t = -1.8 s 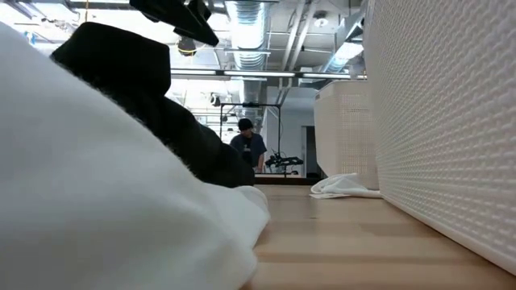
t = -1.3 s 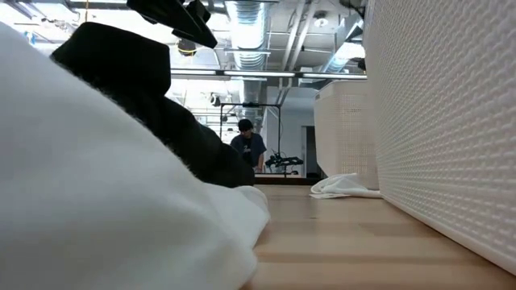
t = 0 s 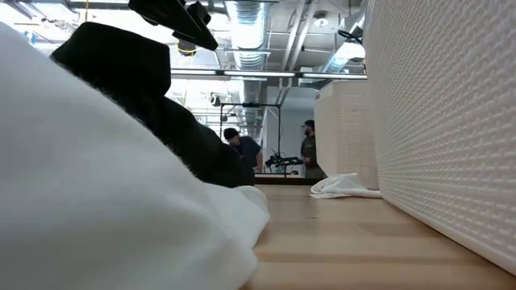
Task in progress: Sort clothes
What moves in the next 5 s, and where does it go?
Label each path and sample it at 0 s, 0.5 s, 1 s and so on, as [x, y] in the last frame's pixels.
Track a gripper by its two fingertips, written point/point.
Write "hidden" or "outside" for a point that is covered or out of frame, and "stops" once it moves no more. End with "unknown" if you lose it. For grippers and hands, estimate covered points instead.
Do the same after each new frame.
white sock: [345, 187] [345, 187] [345, 187] [345, 187] [345, 187] [343, 186] [339, 186] [329, 176] [317, 160] [302, 137] [279, 91]
left gripper: [218, 46]/[214, 50] [236, 37]/[232, 43] [263, 57]/[257, 63] [307, 125]/[299, 130] [336, 166]/[325, 165] [341, 186]/[331, 182] [330, 190]/[324, 187] [317, 173]/[313, 170] [304, 142]/[301, 139] [293, 118]/[291, 114] outside

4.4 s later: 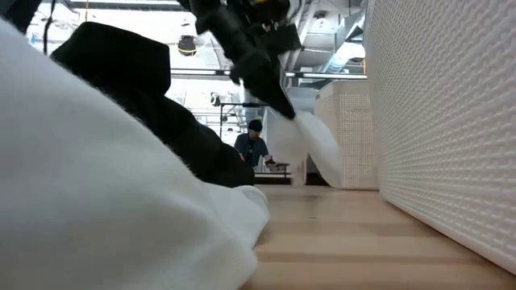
white sock: [306, 147] [284, 100] [261, 53] [238, 6] [232, 7] hidden hidden hidden hidden [362, 50] hidden
right gripper: outside outside outside outside outside outside outside outside outside [365, 32]/[369, 34] [370, 52]/[374, 53]

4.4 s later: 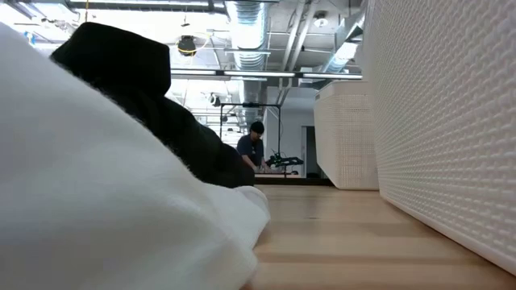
white sock with black logo: [105, 192] [105, 192] [105, 192] [105, 192] [105, 192] [105, 192] [105, 192] [105, 192] [105, 192] [112, 192] [122, 171]
black garment: [125, 137] [125, 137] [125, 137] [125, 137] [125, 137] [125, 137] [125, 137] [125, 137] [125, 138] [125, 143] [124, 149]
left gripper: outside outside outside outside outside outside outside outside [147, 81]/[78, 59] [185, 139]/[26, 101] [206, 126]/[59, 97]
right gripper: [364, 28]/[368, 30] [369, 48]/[373, 49] [374, 68]/[379, 69] [377, 85]/[383, 85] outside outside outside outside outside outside outside

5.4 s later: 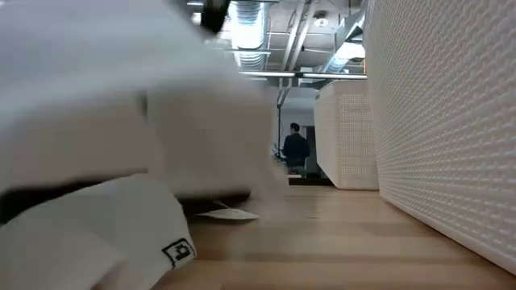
white sock with black logo: [121, 129] [153, 88] [186, 47] [203, 22] [202, 18] [205, 16] [234, 19] [299, 10] [345, 43] hidden hidden
left gripper: [189, 32]/[145, 24] outside outside outside outside outside outside [152, 12]/[148, 15] [143, 46]/[137, 47] [140, 55]/[134, 56] [139, 56]/[133, 57]
right gripper: outside outside outside outside outside outside outside outside [352, 46]/[356, 45] [360, 77]/[365, 77] [367, 100]/[374, 100]

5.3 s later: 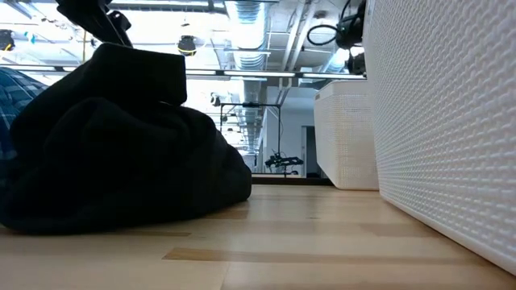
white perforated basket: [359, 135] [360, 134] [360, 128] [364, 125] stops
left gripper: [137, 56]/[131, 57] [141, 56]/[135, 57] [146, 49]/[141, 51] [147, 50]/[142, 52] [145, 70]/[136, 71] [142, 94]/[129, 95] [146, 119]/[130, 119] [160, 146]/[144, 146] [173, 173]/[157, 173] [172, 164]/[167, 164] [169, 101]/[164, 101]
right gripper: [367, 100]/[377, 100] [357, 90]/[367, 90] [357, 77]/[366, 77] [355, 46]/[364, 46] [341, 30]/[349, 30] [324, 18]/[330, 19] [314, 11]/[319, 13] outside outside outside outside

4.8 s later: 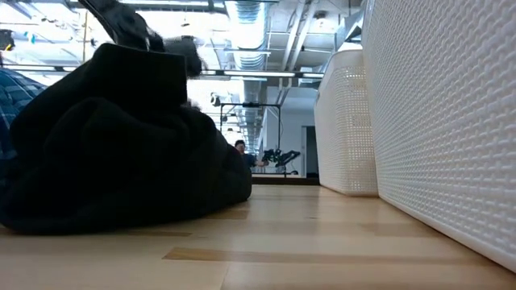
pink garment: [173, 141] [168, 85] [171, 40] [176, 20] [168, 6] [152, 3] [152, 3] [168, 3] [193, 2] hidden hidden
left gripper: [171, 141]/[166, 141] [167, 42]/[162, 42] outside outside outside outside outside outside outside outside [152, 10]/[148, 12]

